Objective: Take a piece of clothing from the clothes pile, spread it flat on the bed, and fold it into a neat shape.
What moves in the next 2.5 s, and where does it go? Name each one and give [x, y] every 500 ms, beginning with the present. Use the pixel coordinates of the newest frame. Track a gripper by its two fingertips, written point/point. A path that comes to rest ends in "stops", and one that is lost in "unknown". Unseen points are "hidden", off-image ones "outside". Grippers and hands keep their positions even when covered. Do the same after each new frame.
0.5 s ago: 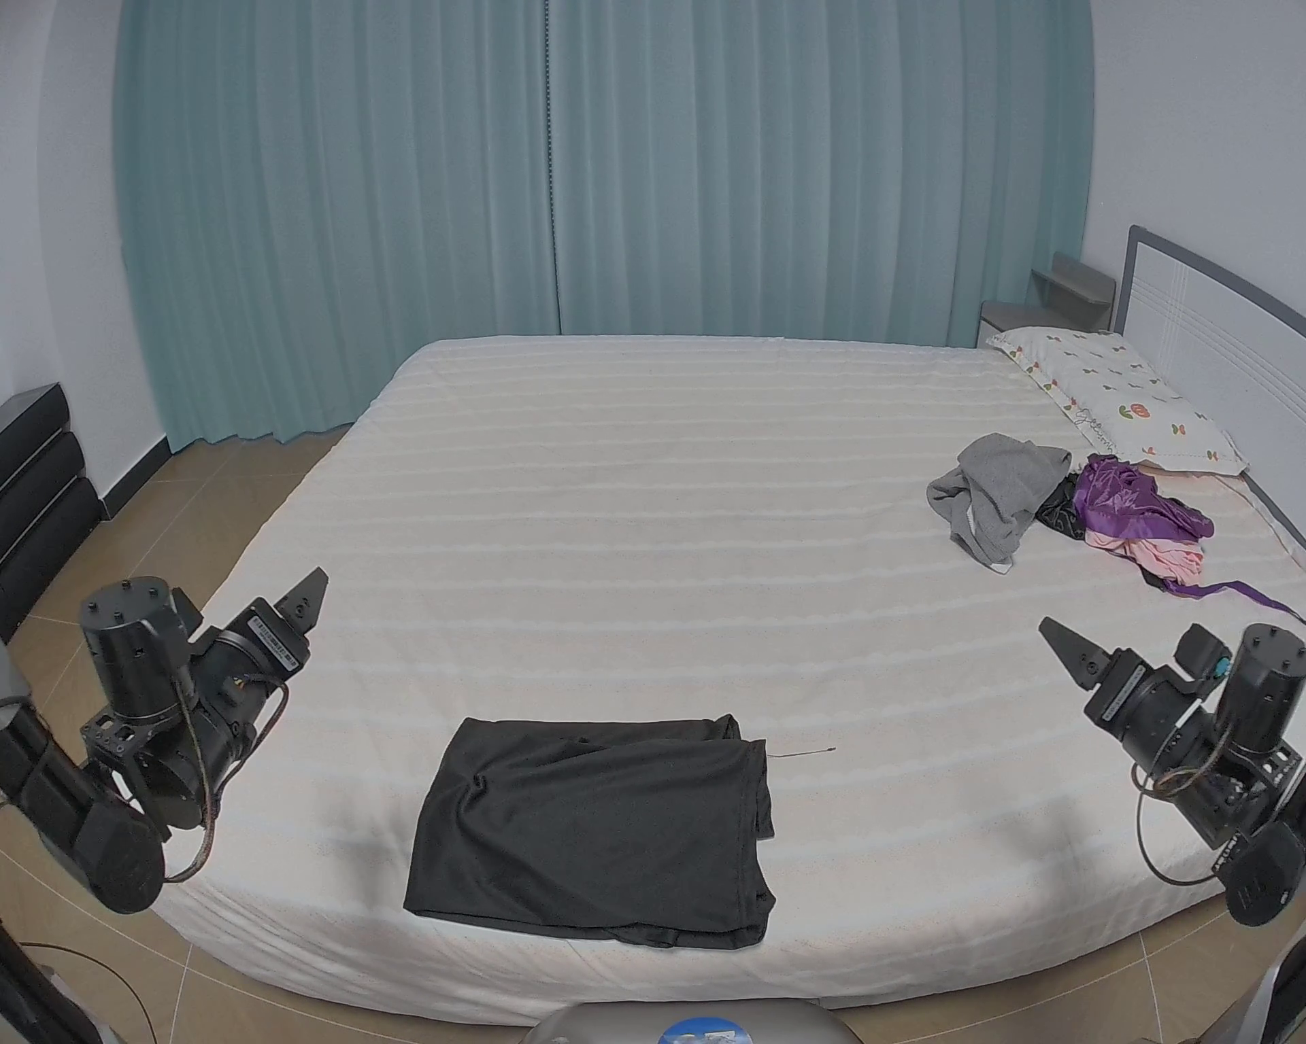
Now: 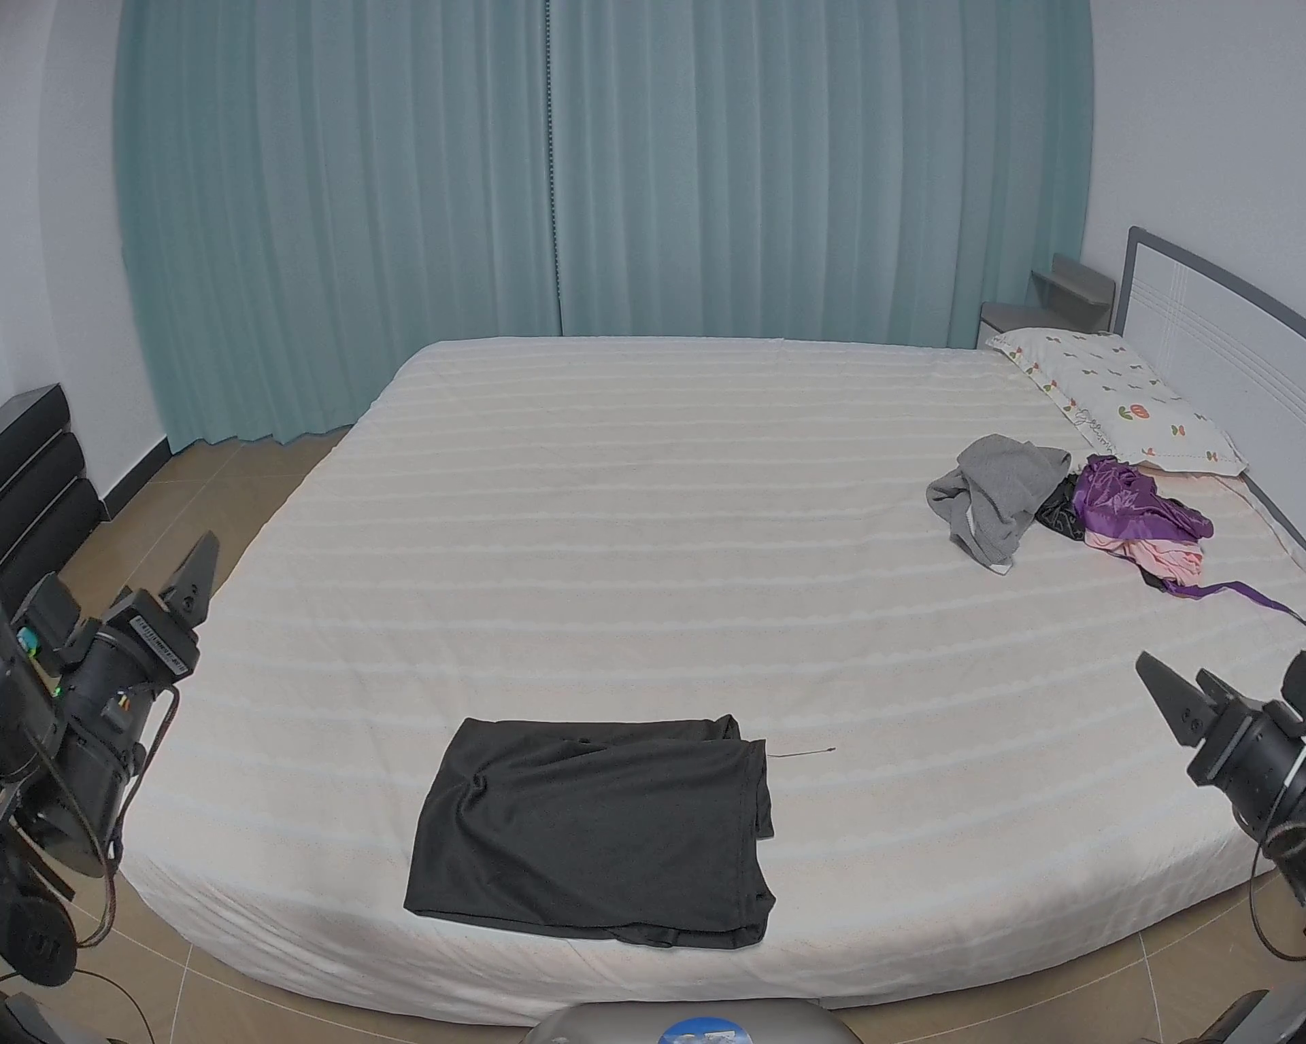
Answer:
robot's left gripper: [129, 598]/[208, 543] [11, 655]/[91, 633] outside outside/[34, 827] [34, 835]/[128, 898] [77, 867]/[175, 939]
robot's right gripper: [1144, 657]/[1200, 675] [1208, 795]/[1272, 764] [1286, 821]/outside [1286, 847]/outside [1245, 861]/outside [1222, 882]/[1297, 829]

